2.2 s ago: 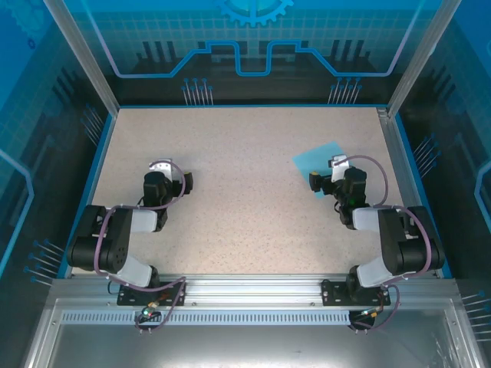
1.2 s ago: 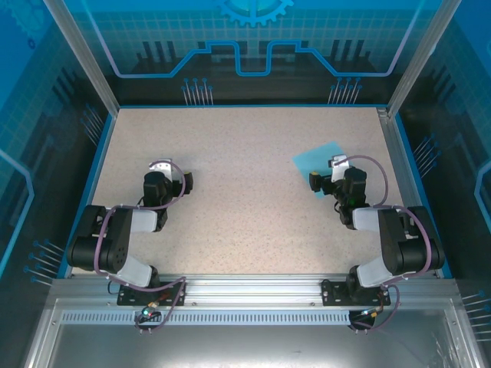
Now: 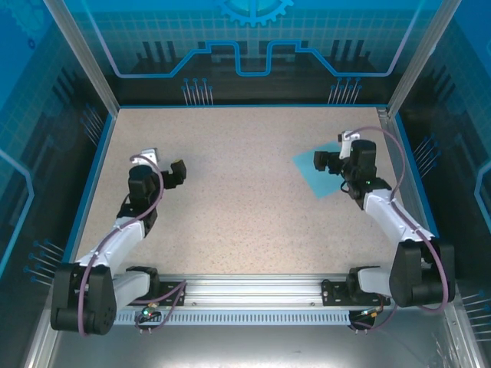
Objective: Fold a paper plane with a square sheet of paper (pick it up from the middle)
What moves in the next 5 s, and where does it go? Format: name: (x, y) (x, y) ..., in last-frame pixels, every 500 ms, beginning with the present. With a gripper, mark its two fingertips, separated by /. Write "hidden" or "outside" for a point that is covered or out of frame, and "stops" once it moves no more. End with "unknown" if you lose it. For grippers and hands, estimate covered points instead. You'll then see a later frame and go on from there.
light blue paper sheet: (327, 169) (327, 169) (327, 169) (315, 175) (302, 182) (290, 189) (281, 195) (273, 201) stops
robot's left gripper: (151, 166)/(178, 161) (161, 180)/(183, 168) (178, 183)/(197, 172) (182, 186)/(200, 174) (198, 191)/(216, 182) (200, 193)/(218, 184) (202, 192)/(220, 183) (212, 196)/(229, 188) (212, 197)/(230, 189) stops
robot's right gripper: (320, 154)/(346, 153) (307, 159)/(329, 167) (306, 169)/(325, 178) (280, 183)/(299, 196) (294, 173)/(313, 182) (290, 186)/(308, 196) (269, 197)/(289, 210) (261, 196)/(287, 195) (257, 198)/(283, 197) stops

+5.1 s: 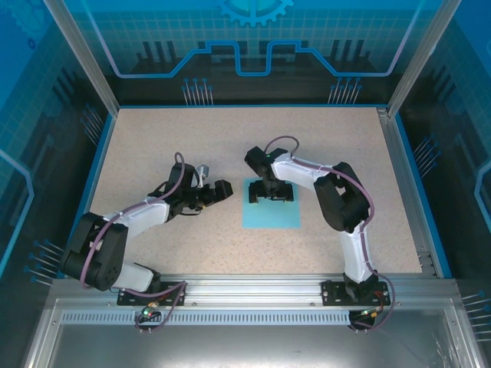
light blue paper sheet: (271, 202) (271, 202) (271, 202) (271, 202) (269, 202) (258, 196) (257, 198) (260, 198) (263, 199) stops
robot's left gripper: (214, 200)/(232, 192) (214, 200)/(232, 192) (214, 200)/(232, 192) (214, 200)/(232, 192) (214, 199)/(232, 191) (215, 199)/(233, 191) (220, 200)/(237, 191) (235, 202)/(249, 195) (246, 203)/(255, 198) (254, 201)/(257, 200) (258, 198)/(258, 198)
robot's right gripper: (258, 202)/(284, 201) (258, 202)/(283, 202) (259, 202)/(281, 202) (259, 202)/(280, 201) (264, 201)/(274, 201) (252, 191)/(260, 193) (257, 196)/(264, 200) (262, 195)/(276, 201) (269, 197)/(283, 204) (269, 198)/(283, 206) (273, 197)/(287, 206)

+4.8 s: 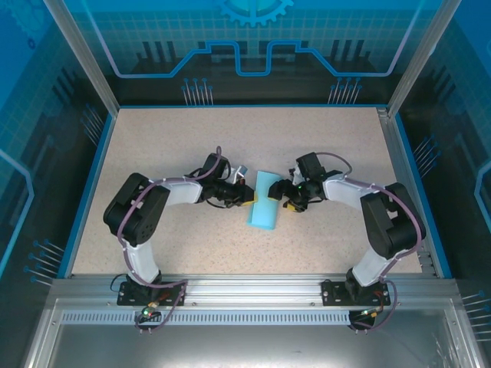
robot's left gripper: (257, 201)/(257, 200) (259, 196)/(259, 196) (259, 196)/(259, 196) (259, 199)/(259, 198) (247, 195)/(255, 192) (229, 189)/(239, 185) (228, 187)/(237, 183) (228, 187)/(238, 183) (229, 188)/(238, 183) (239, 190)/(241, 189) (255, 193)/(255, 193)
robot's right gripper: (270, 197)/(284, 206) (280, 197)/(296, 205) (274, 200)/(286, 206) (272, 200)/(283, 205) (272, 199)/(284, 204) (269, 201)/(283, 206) stops

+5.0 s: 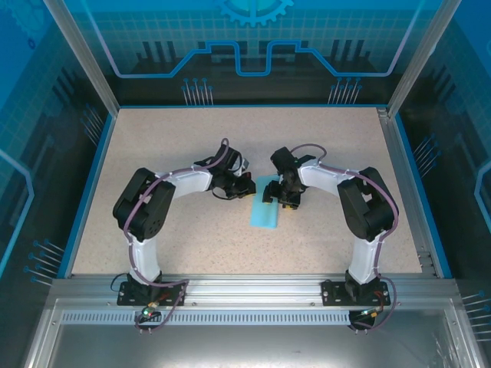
robot's right gripper: (269, 203)/(285, 207) (269, 203)/(285, 207) (268, 203)/(285, 207) (272, 186)/(280, 190) (269, 200)/(269, 200) (272, 205)/(272, 205) (273, 208)/(273, 208) (272, 209)/(272, 209) (274, 214)/(274, 214) (272, 218)/(272, 218) (272, 219)/(272, 219)

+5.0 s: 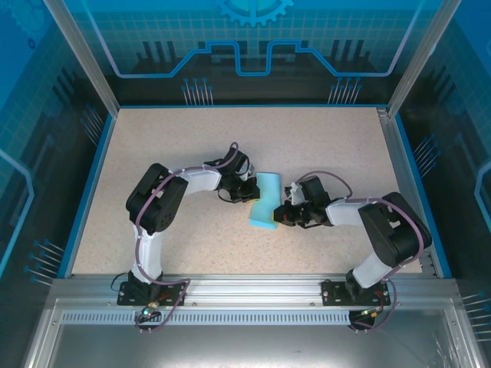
robot's right gripper: (272, 219)/(272, 219) (272, 224)/(272, 224) (273, 222)/(273, 222) (277, 224)/(277, 224) (277, 194)/(277, 194) (277, 201)/(277, 201) (277, 192)/(277, 192) (278, 195)/(278, 195) (278, 188)/(278, 188) stops

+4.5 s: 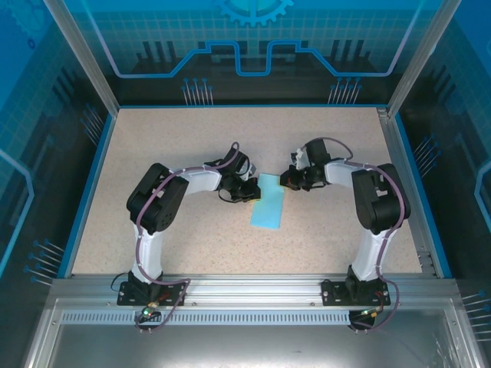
robot's left gripper: (259, 200)/(259, 200) (259, 200)/(259, 200) (259, 200)/(259, 200) (259, 200)/(259, 200) (259, 200)/(259, 200) (259, 200)/(259, 200) (259, 200)/(259, 200) (259, 200)/(259, 200) (259, 199)/(259, 199) (245, 195)/(252, 191) (243, 192)/(251, 187)
robot's right gripper: (279, 184)/(279, 184) (280, 185)/(280, 185) (281, 175)/(281, 175) (281, 180)/(281, 180) (282, 174)/(282, 174) (283, 180)/(283, 180) (278, 189)/(278, 189) (274, 225)/(274, 225) (277, 224)/(278, 224) (281, 201)/(288, 204) (273, 200)/(280, 204)

